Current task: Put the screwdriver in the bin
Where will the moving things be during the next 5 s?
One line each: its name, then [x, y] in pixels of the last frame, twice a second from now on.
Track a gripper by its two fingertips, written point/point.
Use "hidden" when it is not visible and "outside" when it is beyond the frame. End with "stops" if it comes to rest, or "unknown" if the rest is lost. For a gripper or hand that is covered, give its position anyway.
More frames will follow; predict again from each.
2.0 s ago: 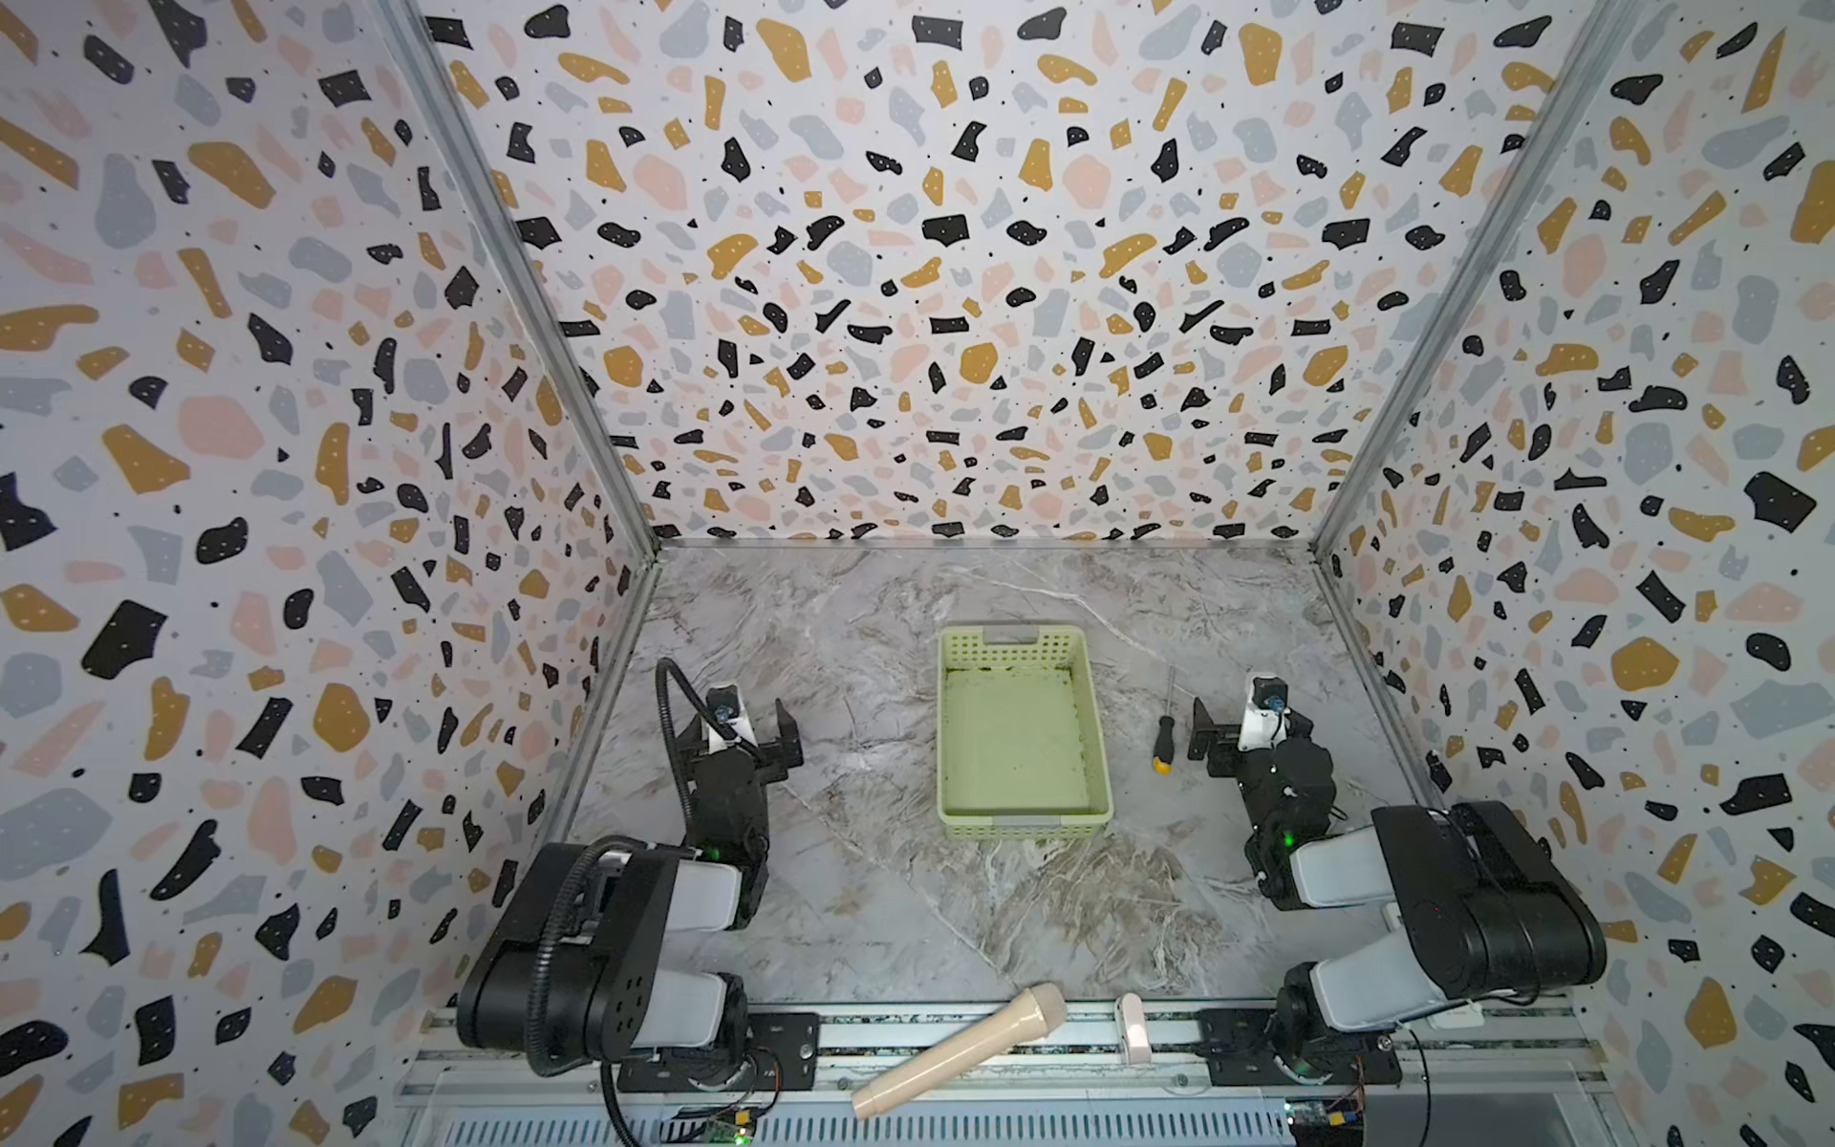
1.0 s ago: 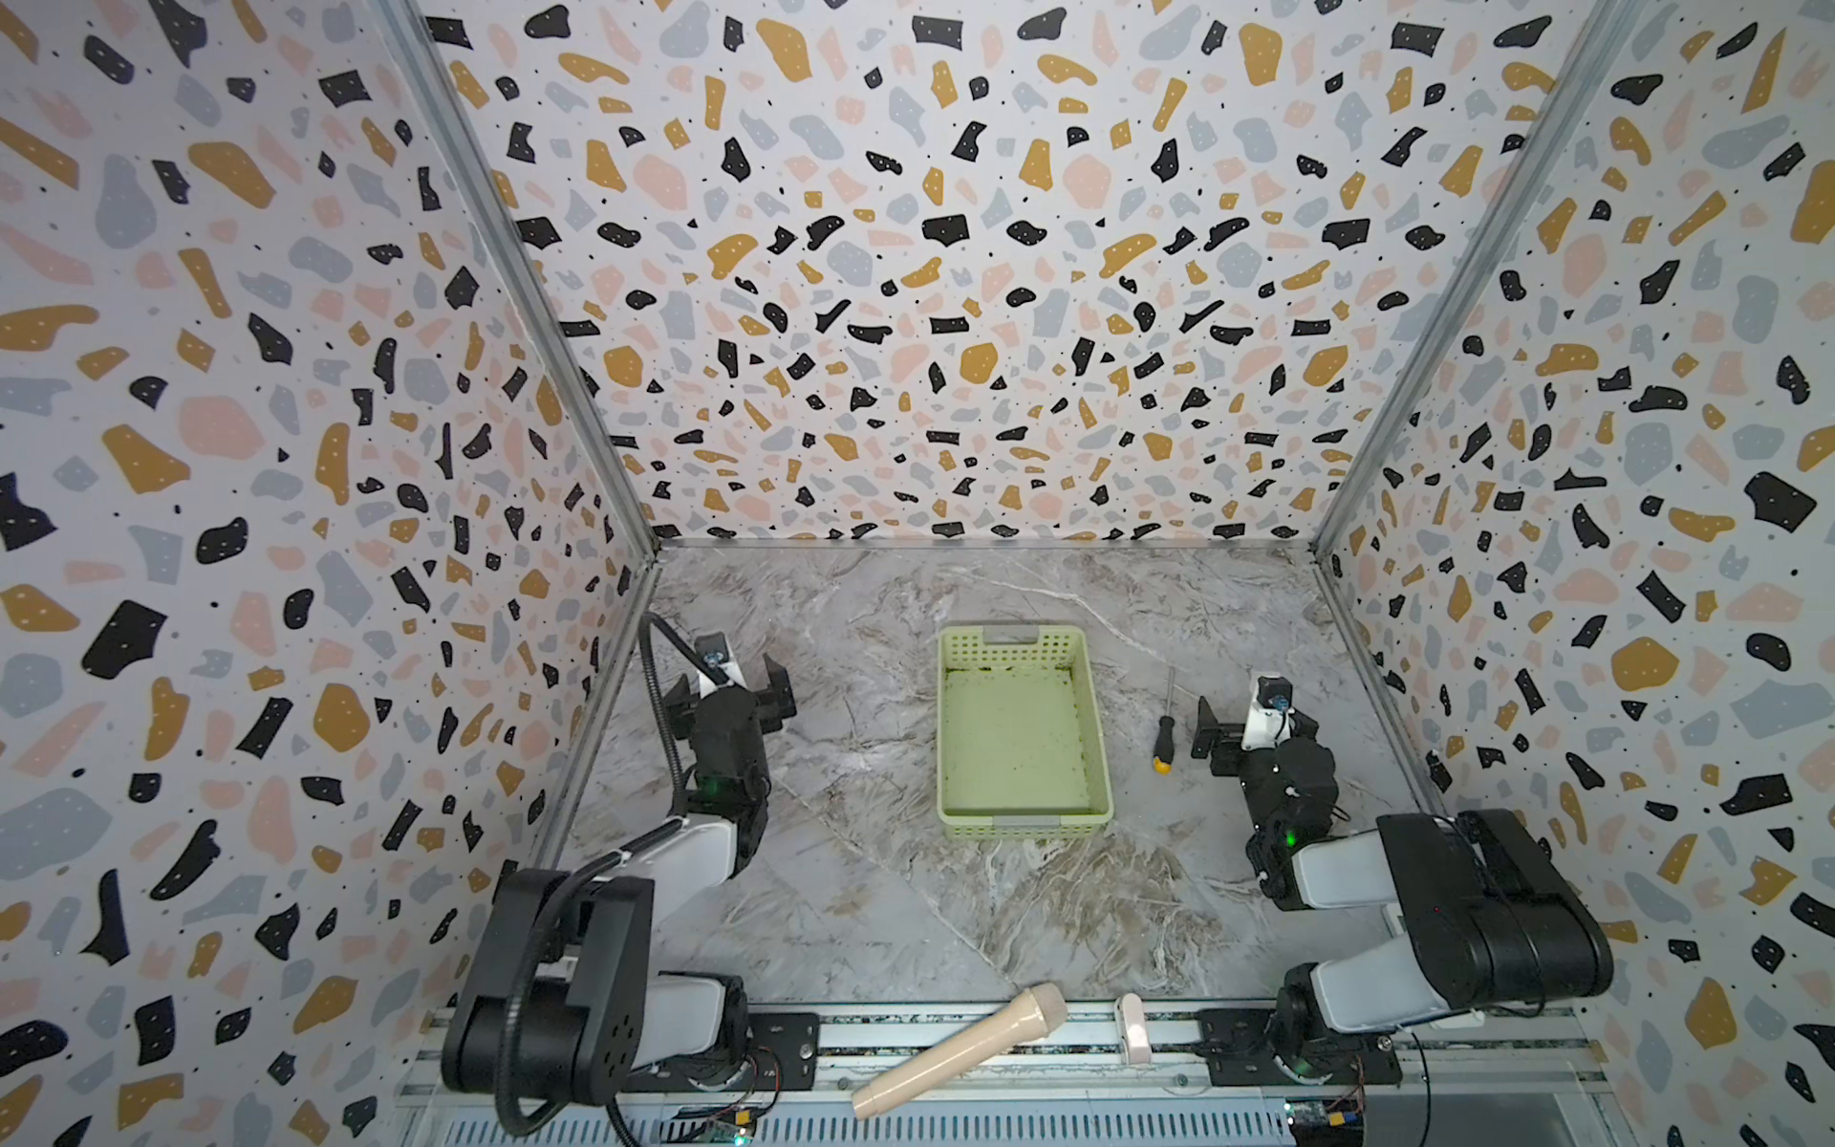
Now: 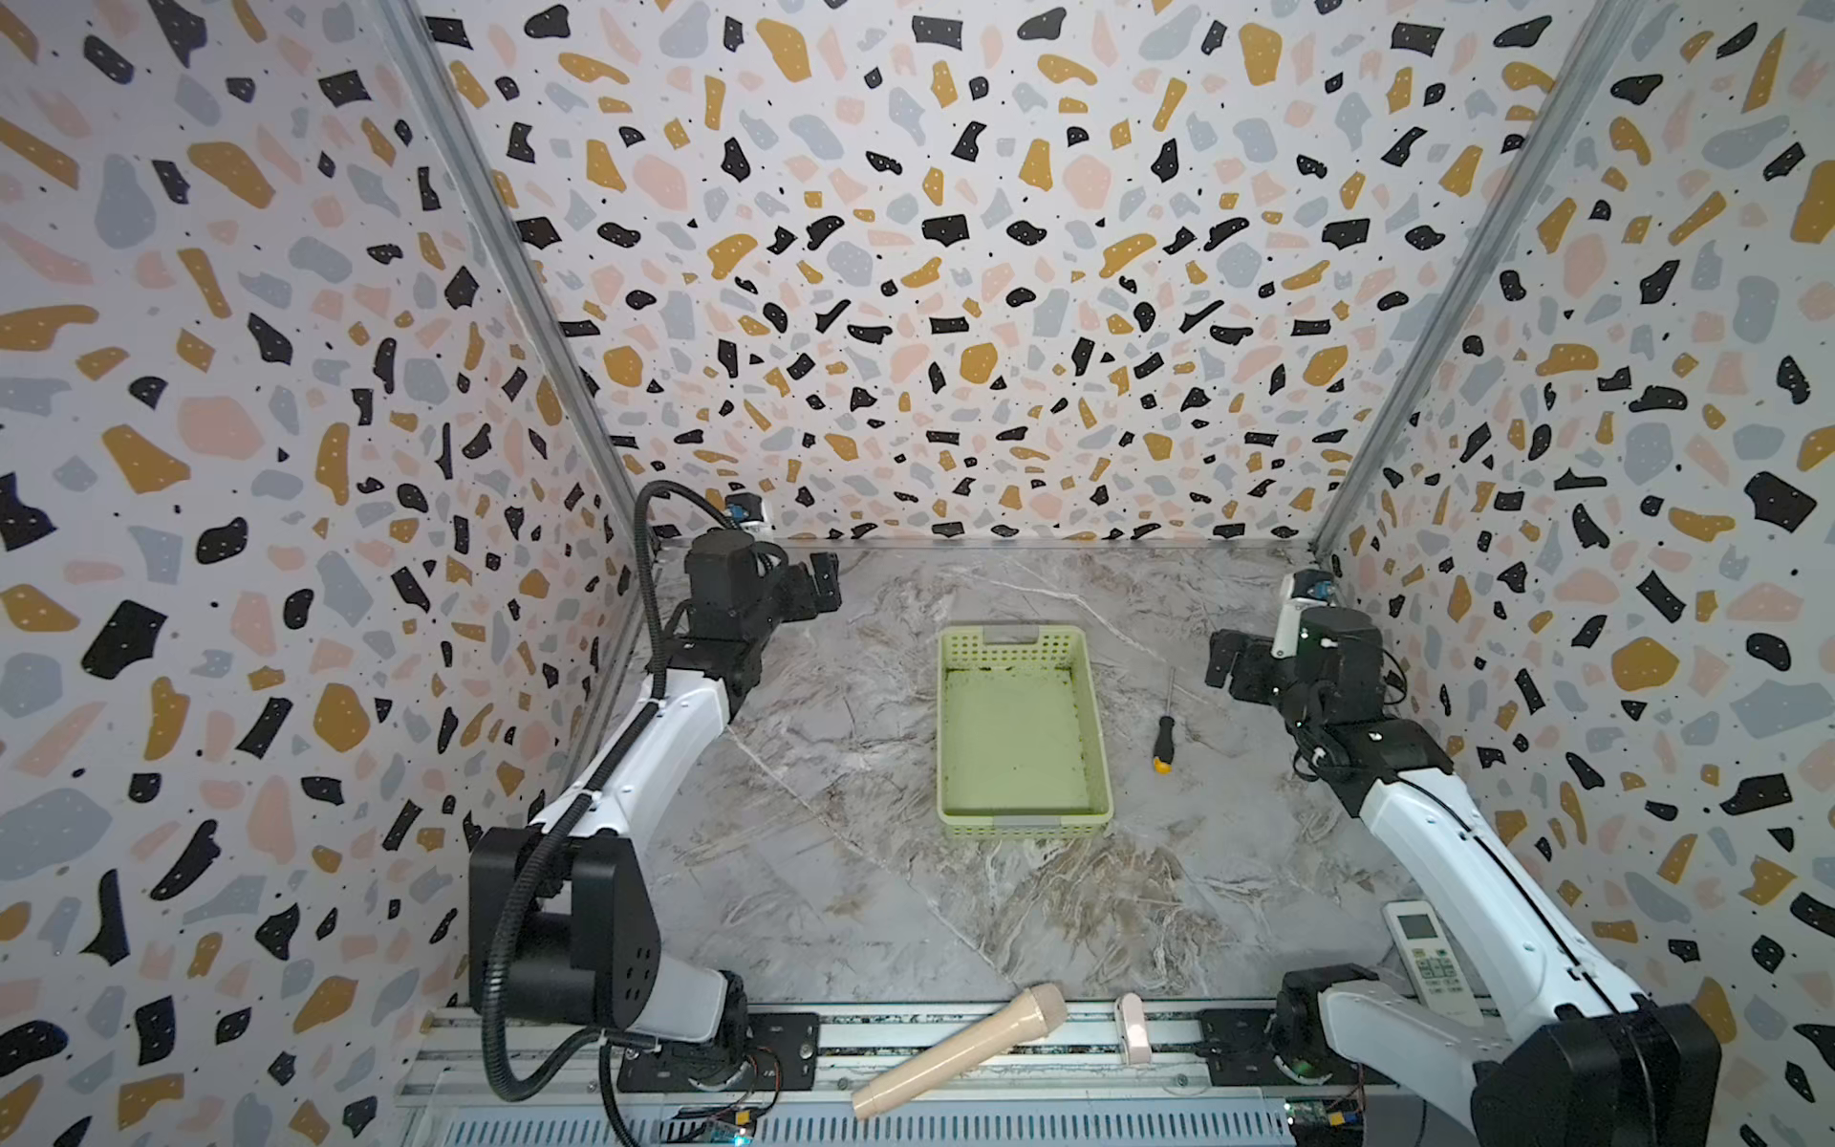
right gripper: [1216, 637]/[1284, 642] [1155, 708]/[1207, 711] [1141, 740]/[1190, 743] [1136, 740]/[1184, 743] [1138, 740]/[1184, 742] [1138, 740]/[1184, 740] [1138, 742]/[1182, 742] [1143, 743]/[1177, 743] [1153, 737]/[1173, 737] [1138, 710]/[1158, 710] [1094, 692]/[1114, 691]

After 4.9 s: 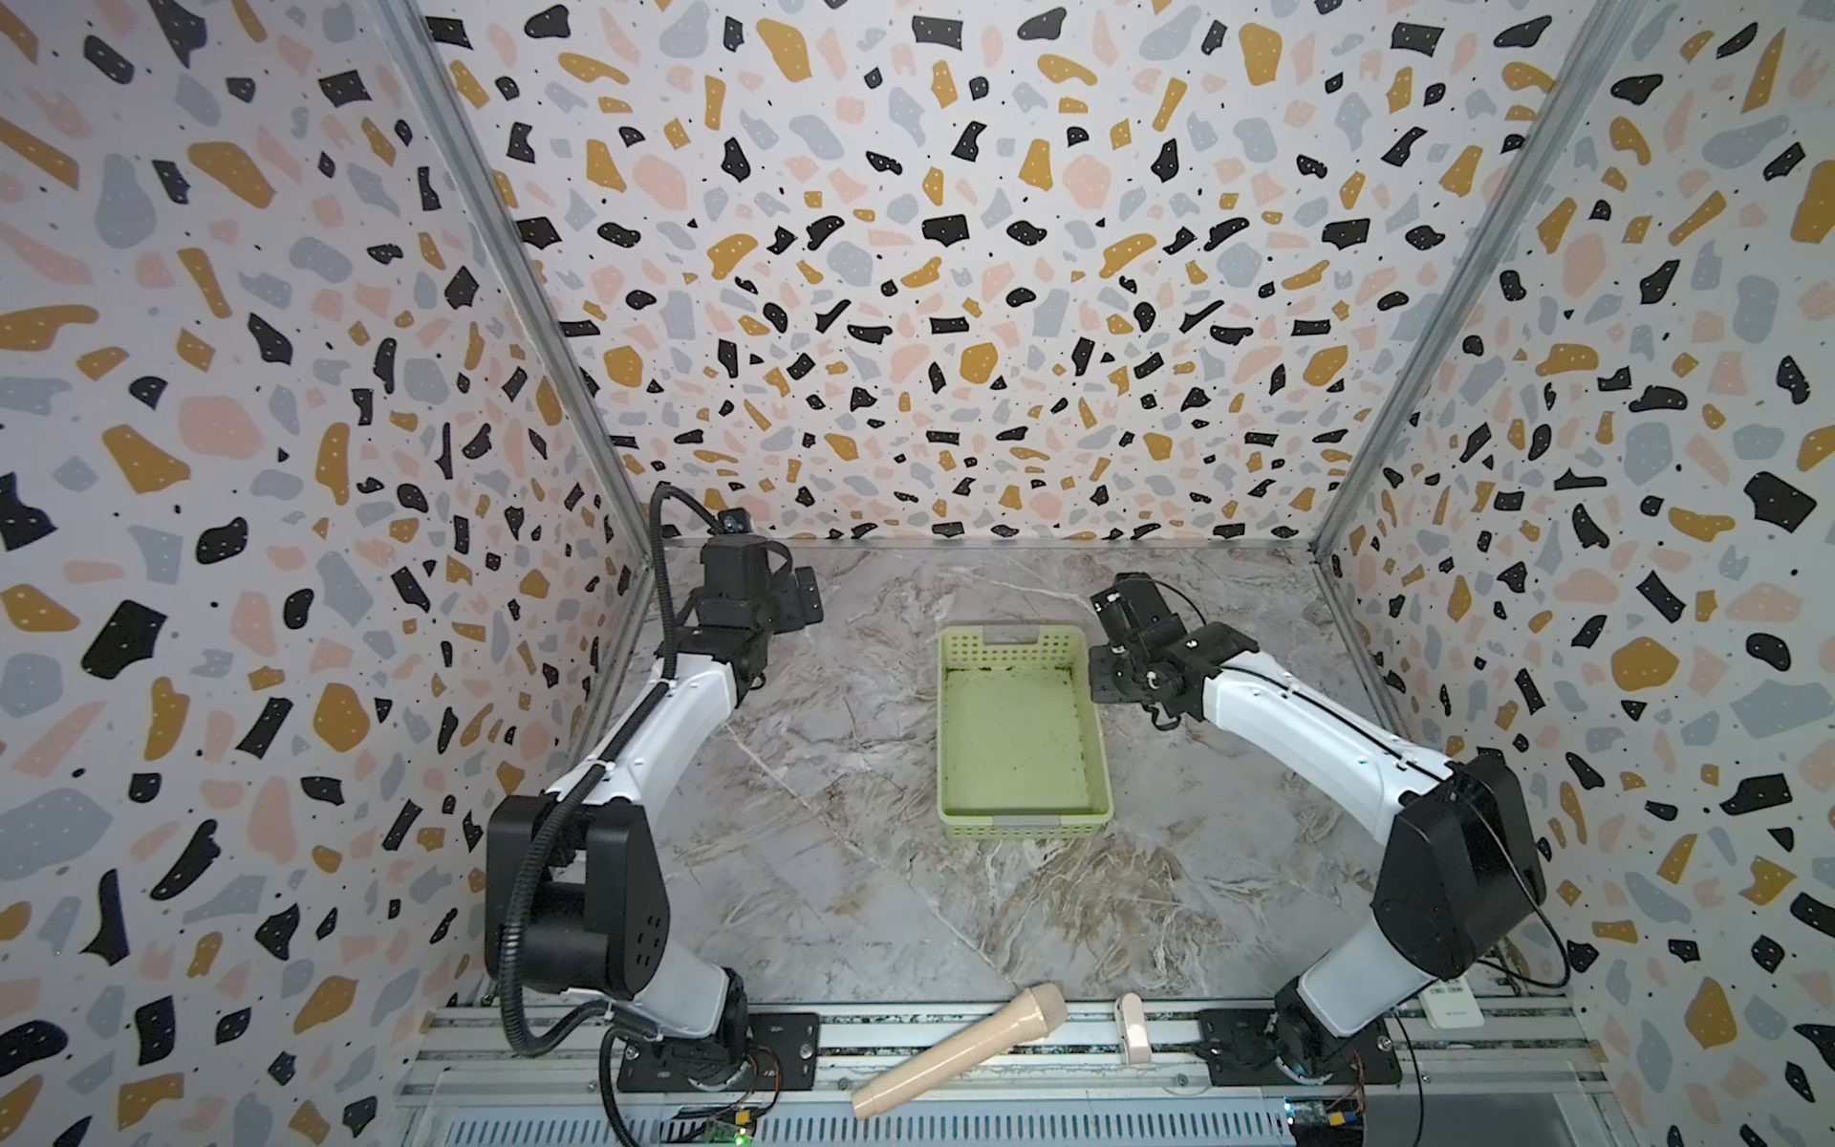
left gripper: [745, 573]/[809, 571] [744, 572]/[809, 567] [741, 569]/[807, 563] [740, 568]/[806, 562] [740, 568]/[806, 562] [740, 569]/[806, 563] [738, 571]/[806, 565] [721, 573]/[794, 567] [705, 603]/[785, 598] [715, 655]/[795, 650] [709, 705]/[790, 693]
right gripper: [1104, 685]/[1124, 685] [1056, 718]/[1076, 714] [1026, 744]/[1047, 738] [1026, 753]/[1047, 747] [1025, 754]/[1050, 747] [1015, 738]/[1052, 730] [1002, 705]/[1052, 697] [1102, 646]/[1165, 644] [1157, 634]/[1230, 634] [1203, 662]/[1281, 670] [1214, 682]/[1297, 692]

